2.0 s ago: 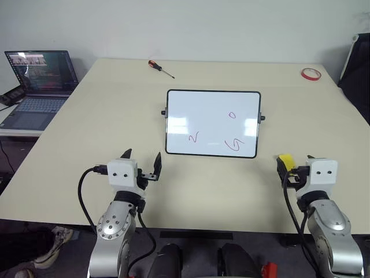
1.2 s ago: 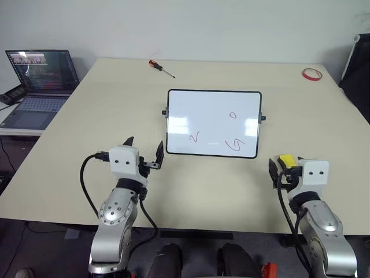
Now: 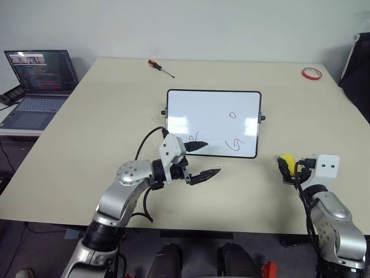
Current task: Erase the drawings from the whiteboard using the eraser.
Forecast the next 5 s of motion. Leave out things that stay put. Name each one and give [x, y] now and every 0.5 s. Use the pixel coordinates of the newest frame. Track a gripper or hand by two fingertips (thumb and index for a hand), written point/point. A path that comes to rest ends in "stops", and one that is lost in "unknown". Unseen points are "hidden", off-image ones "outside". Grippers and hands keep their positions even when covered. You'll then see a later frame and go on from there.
yellow and black eraser: [287, 165] [287, 165] [287, 165] [287, 165] [287, 165] [287, 159] [286, 151] [287, 150] [287, 150] [295, 135] [305, 117]
left gripper: [208, 144]/[221, 169] [225, 152]/[233, 179] [228, 144]/[236, 171] [227, 142]/[236, 170] [227, 142]/[236, 169] [221, 133]/[232, 158] [212, 119]/[227, 142] [210, 119]/[226, 141] [209, 119]/[225, 141] [188, 111]/[207, 129] [162, 102]/[185, 115]
right gripper: [277, 158]/[303, 159] [276, 155]/[302, 155] [274, 155]/[299, 153] [273, 156]/[299, 154] [275, 156]/[297, 155] [277, 152]/[294, 152] [278, 146]/[295, 146] [278, 146]/[295, 146] [278, 145]/[295, 145] [286, 131]/[304, 132] [296, 114]/[314, 115]

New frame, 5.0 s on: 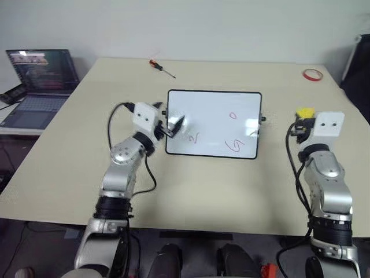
yellow and black eraser: [305, 117] [295, 127] [293, 130] [282, 127] [258, 115] [241, 108] [241, 116] [242, 125] [239, 127] [238, 123] [245, 131]
left gripper: [162, 102]/[185, 115] [177, 99]/[200, 113] [193, 111]/[214, 126] [189, 118]/[211, 132] [184, 125]/[206, 138] [179, 126]/[202, 138] [179, 126]/[202, 138] [178, 125]/[201, 138] [178, 125]/[201, 137] [179, 127]/[202, 140] [187, 130]/[209, 143]
right gripper: [296, 114]/[314, 115] [286, 123]/[304, 123] [284, 126]/[302, 127] [273, 123]/[291, 123] [248, 112]/[265, 110] [231, 105]/[248, 103] [232, 114]/[248, 112] [233, 124]/[248, 121] [231, 126]/[246, 123] [230, 122]/[245, 119] [237, 129]/[252, 126]

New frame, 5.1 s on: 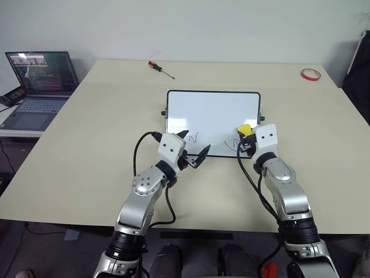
yellow and black eraser: [246, 133] [254, 125] [248, 132] [240, 143] [235, 150] [232, 150] [228, 148] [221, 136] [227, 140] [253, 150] [245, 149]
left gripper: [189, 130]/[210, 144] [195, 145]/[214, 162] [194, 150]/[213, 167] [193, 148]/[212, 164] [194, 148]/[212, 165] [193, 148]/[212, 166] [194, 149]/[213, 166] stops
right gripper: [238, 131]/[254, 129] [245, 122]/[261, 118] [238, 129]/[255, 126] [231, 142]/[246, 138] [227, 150]/[241, 145] [225, 152]/[239, 145] [221, 150]/[235, 142] [214, 138]/[228, 131] [220, 142]/[234, 135] [246, 153]/[259, 145] [239, 152]/[252, 144]

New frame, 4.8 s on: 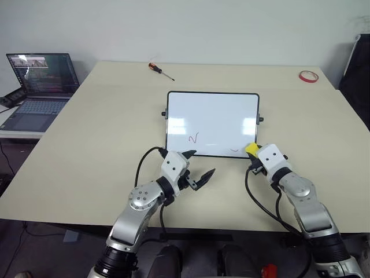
yellow and black eraser: [254, 151] [233, 147] [244, 151] [250, 151] [247, 146] [246, 145] [232, 135] [208, 114] [198, 133] [201, 124] [191, 146]
left gripper: [197, 151]/[216, 168] [194, 151]/[213, 168] [192, 152]/[210, 169] [190, 152]/[209, 170] [185, 148]/[205, 165] [183, 146]/[204, 162] [160, 147]/[183, 159] [156, 148]/[178, 161] stops
right gripper: [247, 153]/[261, 146] [227, 149]/[240, 141] [239, 153]/[251, 145] [244, 154]/[257, 146] [237, 144]/[251, 139] [235, 142]/[250, 137] [222, 133]/[236, 127] [199, 114]/[213, 107] [192, 136]/[203, 127] [195, 127]/[206, 118] [185, 150]/[194, 140]

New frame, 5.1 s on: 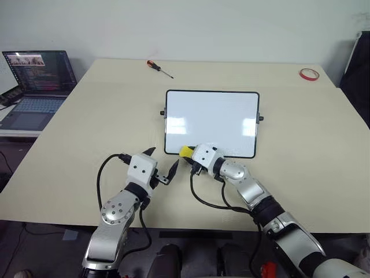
yellow and black eraser: [188, 153] [208, 119] [203, 142] [206, 135] [210, 127] [263, 131] [299, 158] [290, 162] [286, 163] stops
left gripper: [156, 147]/[179, 159] [158, 147]/[181, 159] [162, 145]/[184, 158] [163, 147]/[186, 160] [169, 144]/[190, 159] [210, 143]/[224, 167] [230, 151]/[234, 178] [232, 152]/[235, 180] [231, 148]/[234, 176] [230, 144]/[234, 173] [209, 137]/[219, 161]
right gripper: [183, 157]/[191, 147] [203, 122]/[213, 114] [198, 146]/[207, 136] [200, 138]/[210, 129] [203, 130]/[213, 120] [254, 132]/[270, 126] [291, 158]/[308, 156] [282, 161]/[298, 158] [276, 155]/[297, 154] [273, 150]/[300, 149] [279, 145]/[310, 146]

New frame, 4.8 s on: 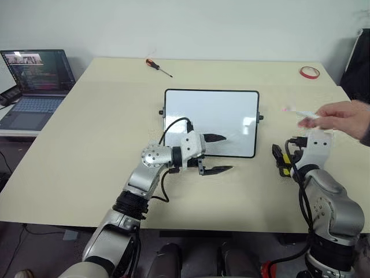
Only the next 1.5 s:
left gripper: [227, 138]/[233, 166] [182, 136]/[199, 153] [143, 137]/[169, 146] [130, 153]/[159, 159]
right gripper: [273, 144]/[302, 145] [289, 146]/[321, 148] [298, 154]/[332, 155] [287, 175]/[319, 174]
human hand: [314, 122]/[315, 115] outside outside [339, 246]/[353, 239]

